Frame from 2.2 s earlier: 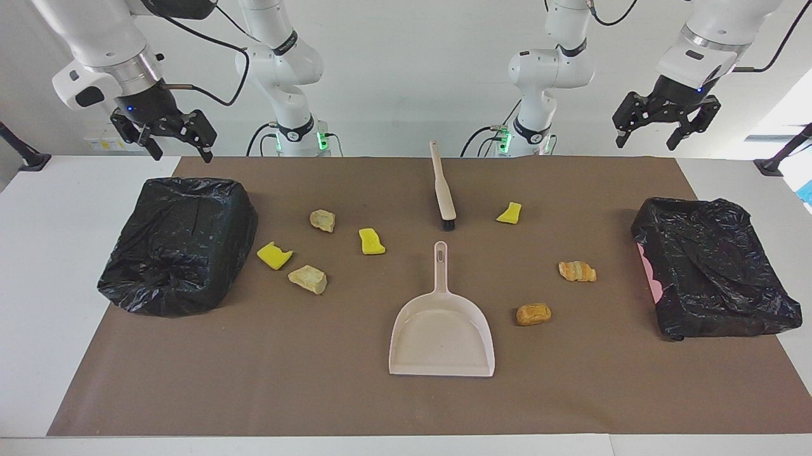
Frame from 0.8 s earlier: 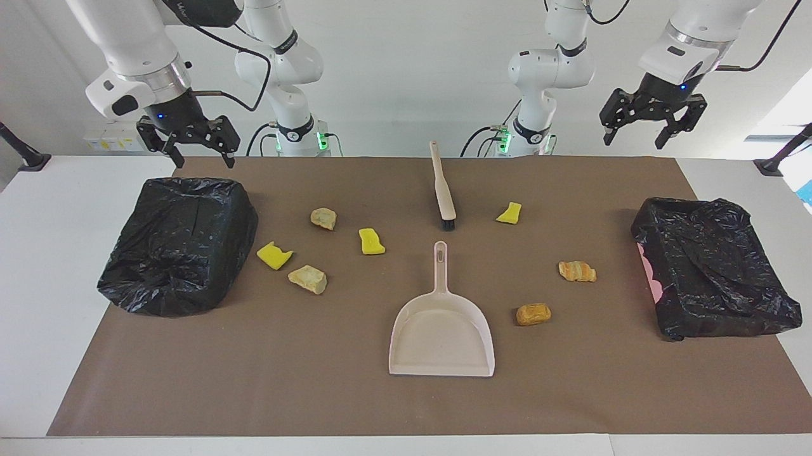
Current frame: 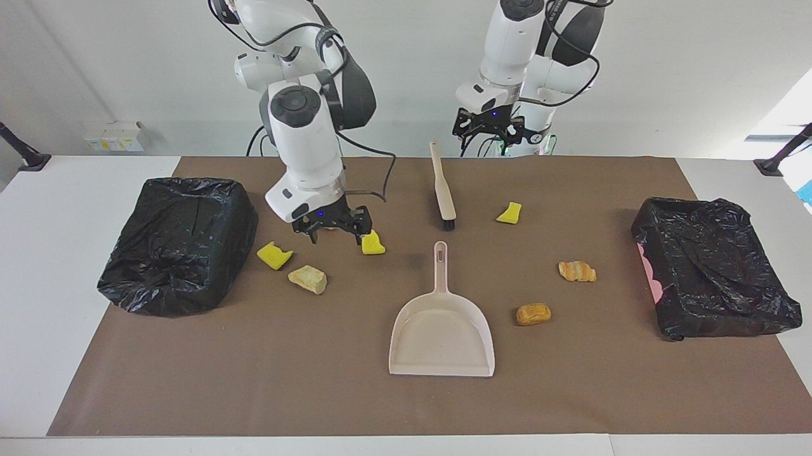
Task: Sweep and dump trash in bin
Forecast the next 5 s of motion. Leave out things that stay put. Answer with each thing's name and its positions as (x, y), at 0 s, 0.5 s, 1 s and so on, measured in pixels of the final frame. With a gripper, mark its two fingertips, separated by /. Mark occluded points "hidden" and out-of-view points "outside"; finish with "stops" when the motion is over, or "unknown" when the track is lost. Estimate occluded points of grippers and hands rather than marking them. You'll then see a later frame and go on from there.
beige dustpan: (441, 328) (441, 328) (441, 328) (438, 327) (425, 332) (409, 333) (406, 320) (413, 292) (411, 261) (421, 245) (417, 246)
beige hand brush: (443, 190) (443, 190) hidden hidden hidden hidden (497, 219) (556, 260) (571, 297) (573, 311) (551, 299)
robot's left gripper: (463, 146)/(500, 152) (428, 150)/(460, 154) (420, 155)/(449, 158) (424, 161)/(446, 163) (432, 164)/(440, 165) (441, 168)/(449, 168) (491, 186)/(501, 185) (545, 223)/(555, 223) (568, 262)/(579, 263) (571, 270)/(582, 273) (562, 263)/(571, 268)
robot's right gripper: (316, 239)/(357, 241) (379, 260)/(417, 265) (417, 265)/(452, 272) (424, 270)/(446, 273) (427, 273)/(440, 275) (414, 277)/(427, 277) (381, 263)/(394, 260) (363, 257)/(373, 248) (352, 246)/(356, 234) (373, 241)/(374, 230) (369, 242)/(371, 231)

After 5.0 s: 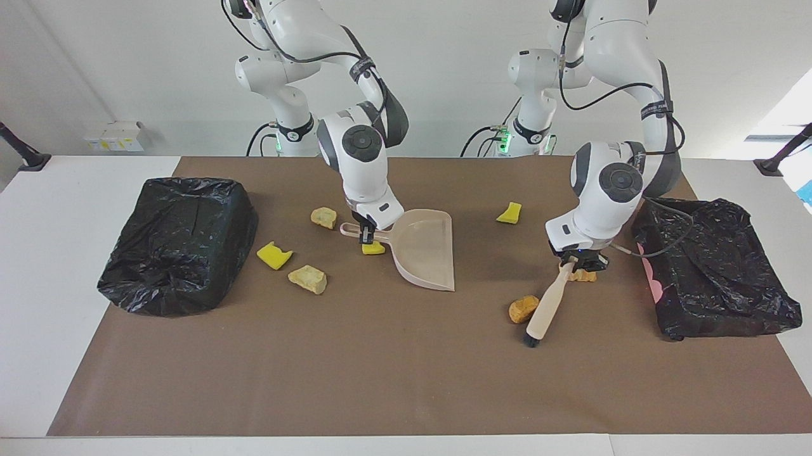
beige hand brush: (551, 299) (525, 278) (489, 259) (492, 248) (544, 248) (611, 251) (566, 247) (513, 241) (470, 233) (456, 230) (501, 204)
brown bread roll: (524, 308) (492, 281) (441, 243) (417, 228) (417, 228) (417, 228) (417, 228) (417, 228) (417, 228) (417, 228) (421, 221)
small croissant: (577, 271) (577, 271) (577, 271) (577, 271) (577, 271) (577, 271) (540, 264) (494, 256) (444, 247) (433, 247) (437, 239)
robot's left gripper: (562, 263)/(571, 267) (527, 239)/(535, 244) (488, 221)/(496, 225) (516, 213)/(525, 215) (575, 219)/(585, 218) (589, 214)/(599, 212) (565, 217)/(574, 216) (497, 211)/(505, 210) (449, 199)/(458, 200) (460, 186)/(468, 185) (499, 163)/(507, 160)

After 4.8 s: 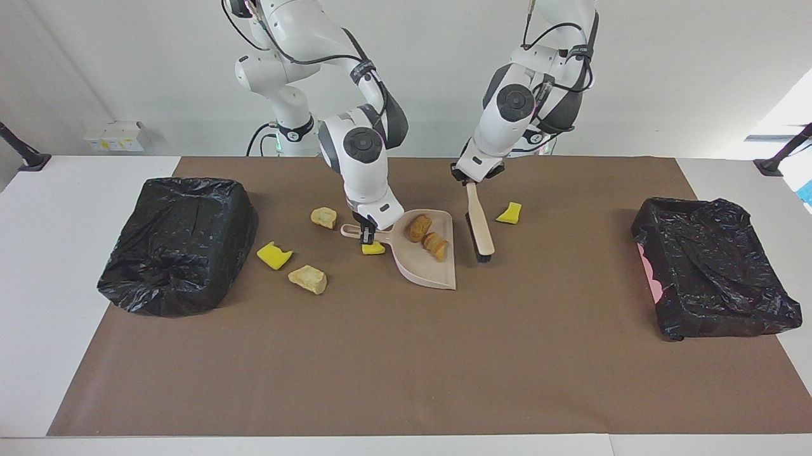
beige dustpan: (419, 244) (427, 232) (429, 231) (429, 231) (429, 231) (428, 231) (428, 231) (426, 232) (386, 246) (360, 250) (286, 251)
beige hand brush: (478, 215) (530, 190) (522, 196) (514, 203) (477, 218) (458, 220) (475, 224) (484, 222) (460, 191) (447, 182) (445, 181)
brown bread roll: (419, 227) (424, 214) (425, 213) (425, 213) (421, 213) (419, 213) (419, 213) (419, 214) (383, 224) (359, 227) (289, 228)
small croissant: (434, 246) (441, 230) (443, 228) (443, 228) (435, 229) (429, 231) (429, 232) (428, 233) (390, 247) (364, 251) (291, 252)
yellow sponge piece: (510, 213) (510, 213) (508, 214) (499, 221) (461, 231) (444, 238) (453, 238) (452, 239) (414, 260) (388, 264) (309, 268)
robot's left gripper: (491, 168)/(500, 165) (507, 158)/(514, 153) (492, 171)/(499, 167) (473, 193)/(480, 190) (450, 193)/(458, 191) (442, 194)/(450, 192) (463, 198)/(472, 196) (468, 189)/(477, 188) (447, 167)/(456, 166) (435, 158)/(443, 158) (434, 157)/(445, 156)
robot's right gripper: (376, 239)/(376, 228) (381, 233)/(380, 223) (382, 232)/(381, 222) (382, 232)/(381, 222) (381, 233)/(381, 223) (379, 234)/(379, 224) (379, 234)/(379, 224) (372, 237)/(372, 227) (336, 240)/(338, 229) (298, 244)/(301, 232) (226, 242)/(231, 229)

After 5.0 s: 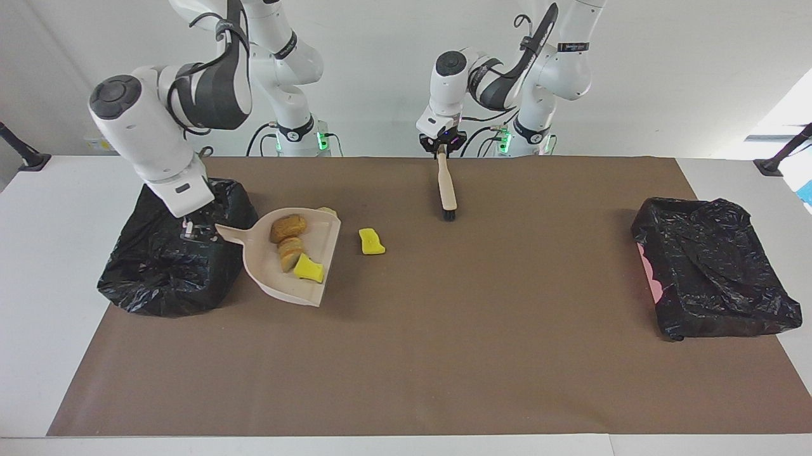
beige dustpan: (285, 251) (209, 239) (154, 216) (143, 210) (140, 206) (126, 194) (151, 198) (193, 209) (259, 232) (360, 271) (387, 284)
brown bread roll: (288, 228) (215, 215) (161, 192) (162, 187) (189, 193) (205, 194) hidden hidden hidden (209, 194) (209, 194)
small croissant: (291, 252) (216, 239) (162, 215) (153, 209) (172, 215) (189, 219) hidden hidden hidden (194, 220) (194, 220)
yellow sponge piece: (308, 269) (227, 256) (170, 231) (162, 228) (169, 234) stops
robot's left gripper: (434, 157)/(445, 156) (428, 162)/(457, 162) (462, 176)/(498, 178) (540, 155)/(583, 160) (589, 141)/(634, 146) (606, 153)/(652, 157) (615, 151)/(661, 154) stops
robot's right gripper: (225, 242)/(231, 229) (141, 228)/(148, 216) (82, 200)/(89, 188) (69, 191)/(76, 179) (54, 171)/(61, 160) (56, 160)/(64, 149) (74, 167)/(82, 156) (165, 197)/(172, 186) (249, 222)/(257, 212) (317, 229)/(328, 222) (375, 231)/(387, 229)

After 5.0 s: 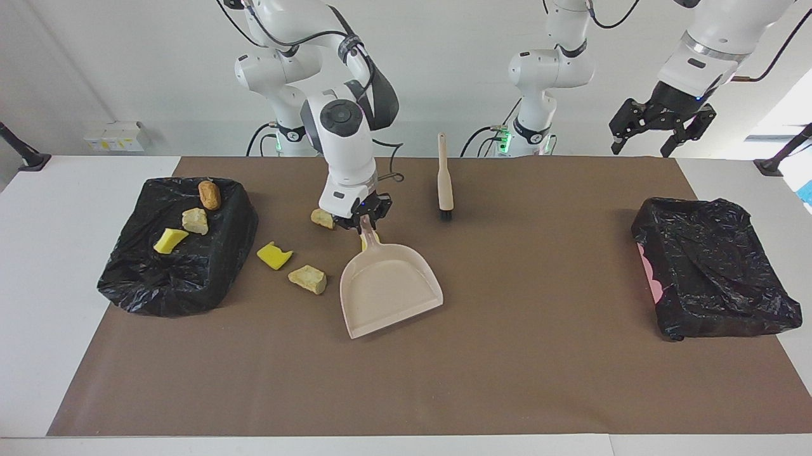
beige dustpan: (387, 284) (421, 302) (428, 307) (428, 307) (428, 307) (428, 307) (428, 307) (428, 307) (428, 306) (434, 305) (449, 298)
beige hand brush: (444, 181) (444, 181) (444, 181) (444, 181) (444, 181) (444, 181) hidden hidden hidden hidden (399, 195)
robot's left gripper: (618, 150)/(664, 152) (616, 148)/(662, 151) (617, 149)/(663, 150) (614, 150)/(660, 152) (522, 194)/(564, 196) (458, 228)/(496, 230) (423, 246)/(458, 248) (415, 252)/(449, 253) (422, 255)/(441, 255) (429, 254)/(441, 254) (464, 246)/(475, 250)
robot's right gripper: (375, 231)/(387, 229) (415, 250)/(427, 250) (418, 251)/(451, 249) (418, 204)/(453, 202) (425, 175)/(457, 173) (422, 161)/(452, 160) (428, 157)/(456, 157) (433, 159)/(450, 159) (438, 159)/(446, 160) (430, 170)/(438, 171) (413, 164)/(421, 166)

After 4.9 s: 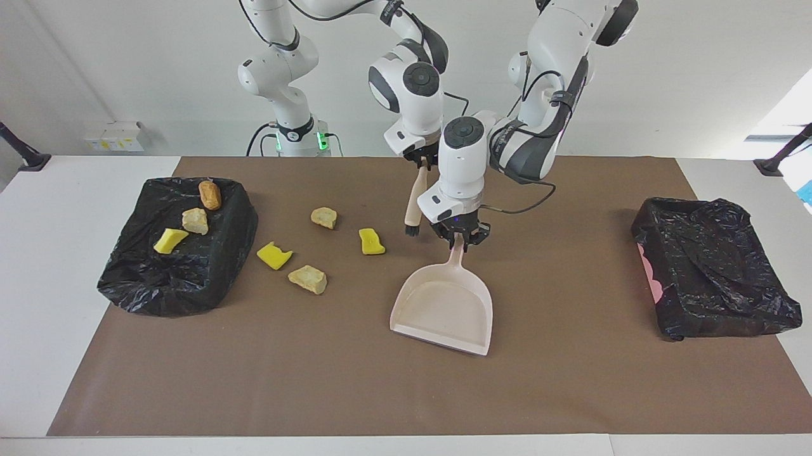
beige dustpan: (444, 301) (463, 289) (469, 271) (467, 255) (454, 250) stops
beige hand brush: (417, 193) (352, 202) (308, 212) (270, 223) (264, 238) (302, 245) (353, 234) (412, 223) (405, 221) (376, 213) (324, 195)
yellow sponge piece: (274, 256) (274, 256) (274, 256) (274, 256) (283, 255) (316, 251) (368, 238) (426, 231) (424, 234) (413, 235) (401, 233)
yellow sponge piece: (370, 242) (370, 242) (370, 242) (370, 242) (370, 242) (374, 241) (400, 235) (442, 227) stops
pale beige chunk: (308, 279) (308, 279) (308, 279) (308, 279) (312, 279) (327, 279) (357, 278) (376, 277) stops
robot's left gripper: (454, 247)/(466, 250) (500, 242)/(509, 250) (525, 232)/(530, 243) (504, 226)/(508, 236) stops
robot's right gripper: (422, 167)/(430, 168) (363, 169)/(372, 171) (295, 183)/(305, 185) (258, 199)/(268, 201) (274, 214)/(283, 214) (321, 214)/(329, 213) (351, 207)/(359, 205) (405, 196)/(413, 194) (405, 191)/(414, 190) (356, 174)/(365, 175) (328, 161)/(336, 164)

